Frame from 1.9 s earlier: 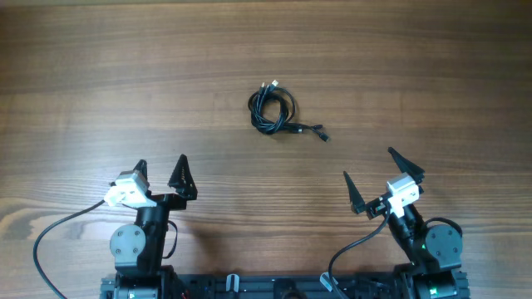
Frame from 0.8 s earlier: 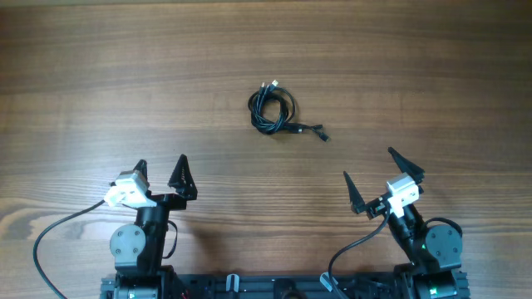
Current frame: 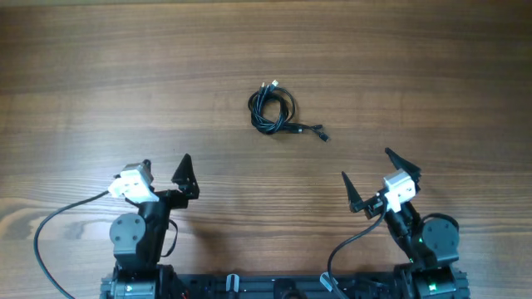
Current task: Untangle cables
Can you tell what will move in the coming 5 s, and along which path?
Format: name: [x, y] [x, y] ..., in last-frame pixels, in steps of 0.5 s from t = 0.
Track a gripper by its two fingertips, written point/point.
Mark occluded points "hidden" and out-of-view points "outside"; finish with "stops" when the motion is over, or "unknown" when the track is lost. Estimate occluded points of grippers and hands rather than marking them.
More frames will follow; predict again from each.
tangled black cables: [278, 114] [278, 114] [278, 114] [278, 114] [278, 114] [276, 114] [269, 105] [264, 96] [265, 106] [267, 108] [272, 108]
robot's left gripper: [149, 161]/[186, 156] [143, 144]/[182, 135] [135, 115]/[177, 100] [162, 107]/[197, 92] [169, 115]/[194, 100] [168, 116]/[195, 99] [172, 114]/[198, 100] [196, 111]/[218, 102] [220, 116]/[239, 105] [231, 114]/[245, 106] [247, 106]/[247, 106]
robot's right gripper: [344, 173]/[384, 150] [346, 157]/[386, 136] [340, 110]/[381, 91] [299, 74]/[321, 73] [272, 105]/[293, 109] [278, 112]/[287, 113] [278, 105]/[279, 105] [280, 99]/[281, 99] [280, 101]/[281, 101] stops

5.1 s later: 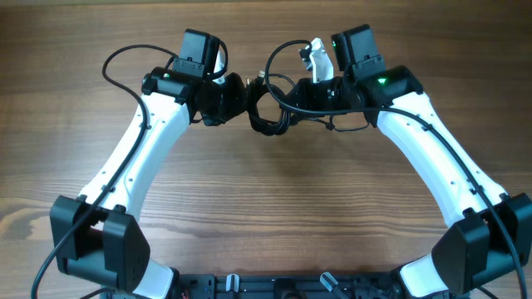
tangled black cables: [274, 108] [259, 123] [244, 140] [237, 149] [269, 102] [310, 100] [320, 103] [314, 115] stops
robot's left gripper: [247, 105]/[247, 105] [205, 93]/[205, 93] [171, 74]/[171, 73] [190, 90]/[190, 90] [204, 121]/[205, 121] [236, 137]/[236, 137] [225, 121]/[245, 122] [283, 119]/[298, 127] [279, 111]/[292, 119] [289, 113]/[299, 122] [307, 120]/[314, 127]
robot's right gripper: [283, 105]/[284, 105] [288, 106]/[290, 106] [266, 154]/[267, 153] [248, 143]/[248, 143] [296, 65]/[297, 65] [341, 76]/[342, 76] [321, 73]/[322, 73] [315, 92]/[315, 92] [307, 95]/[307, 95] stops

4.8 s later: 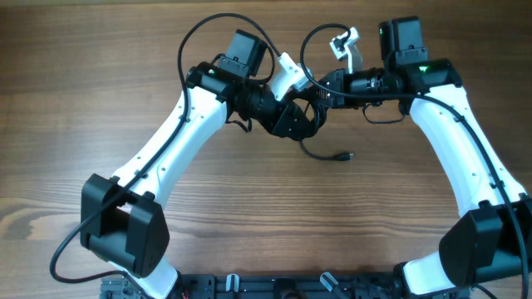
tangled black cables: [312, 118] [312, 118] [310, 117] [308, 115] [317, 124] [298, 111] [292, 104] [295, 112] [298, 120] [299, 131] [298, 140]
robot's left gripper: [304, 120]/[311, 127] [310, 121]/[315, 126] [308, 122]/[308, 122] [263, 86]/[263, 86] [221, 86]/[221, 86] [235, 86]/[248, 86] [239, 87]/[254, 93] [248, 81]/[260, 86] [246, 89]/[264, 92] [235, 91]/[255, 90] [233, 94]/[253, 93]
robot's right gripper: [306, 95]/[306, 95] [306, 95]/[306, 95] [309, 95]/[310, 95] [326, 93]/[326, 94] [324, 93]/[325, 93] [310, 78]/[310, 79] [307, 76]/[307, 76] [296, 81]/[296, 81] [303, 91]/[303, 91] [305, 111]/[305, 111] [293, 120]/[293, 120]

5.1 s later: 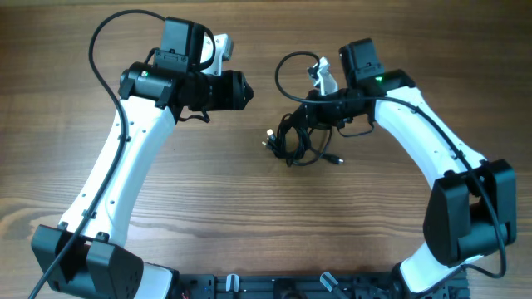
tangled black cables: [298, 141] [306, 140] [309, 139] [309, 139] [309, 139] [308, 139] [310, 142] [308, 144] [311, 147] [314, 146] [301, 131]
robot's left gripper: [231, 95]/[251, 93] [228, 98]/[249, 97] [285, 128]/[302, 132] [295, 131]/[311, 133] [293, 120]/[318, 115] [301, 114]/[320, 109] [310, 123]/[319, 120] [316, 133]/[324, 132] [321, 142]/[327, 141] [323, 142]/[323, 142] [312, 113]/[313, 113]
robot's right gripper: [292, 121]/[292, 121] [301, 111]/[322, 118] [361, 87]/[381, 100] [359, 91]/[381, 100] [359, 91]/[381, 100] [359, 91]/[382, 100] [360, 91]/[383, 101] [361, 91]/[383, 101] [361, 91]/[383, 101] [361, 91]/[383, 101] [356, 88]/[378, 96]

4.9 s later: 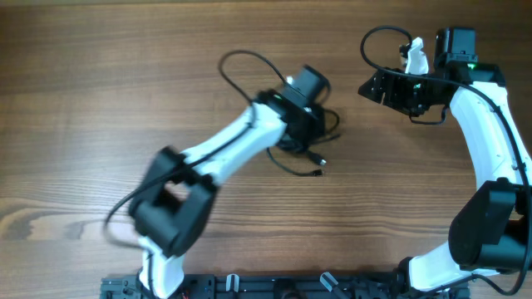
tangled black cables: [303, 138] [297, 102] [279, 93] [262, 98] [250, 105] [246, 110] [244, 115] [234, 120] [226, 116] [240, 108] [246, 113]
robot's left gripper: [316, 130]/[316, 130] [297, 103]/[297, 103] [271, 61]/[271, 61] [251, 65]/[251, 65] [238, 76]/[238, 76] [233, 78]/[233, 78] [226, 91]/[225, 91] [219, 99]/[219, 98] [202, 95]/[202, 95] [219, 89]/[219, 89] [223, 93]/[223, 93]
robot's right gripper: [360, 91]/[383, 100] [343, 73]/[350, 77] [335, 74]/[347, 72] [281, 83]/[303, 83] [252, 103]/[267, 103] [249, 113]/[258, 113] [262, 114]/[263, 114] [308, 92]/[308, 92] [304, 87]/[317, 86] [251, 124]/[273, 111] [255, 122]/[256, 122]

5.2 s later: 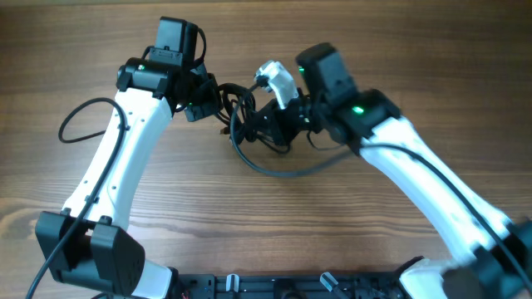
tangled black cables: [244, 118] [247, 130] [224, 146] [224, 144] [222, 142] [255, 123] [244, 126] [240, 131] [241, 136] [242, 141] [233, 152]
robot's left gripper: [216, 95]/[216, 95] [214, 108]/[214, 108] [198, 109]/[198, 109] [198, 109]/[198, 109] [198, 109]/[198, 109] [213, 108]/[213, 108] [201, 108]/[201, 108] [213, 105]/[213, 104] [213, 103]/[213, 103] [198, 95]/[199, 95] [225, 97]/[225, 97]
robot's right gripper: [251, 122]/[251, 121] [261, 126]/[262, 125] [244, 129]/[252, 123] [230, 148]/[239, 138] [231, 138]/[231, 138] [321, 86]/[321, 85] [302, 94]/[302, 94] [319, 95]/[319, 94] [343, 94]/[343, 94] [339, 77]/[347, 78] [314, 82]/[333, 80]

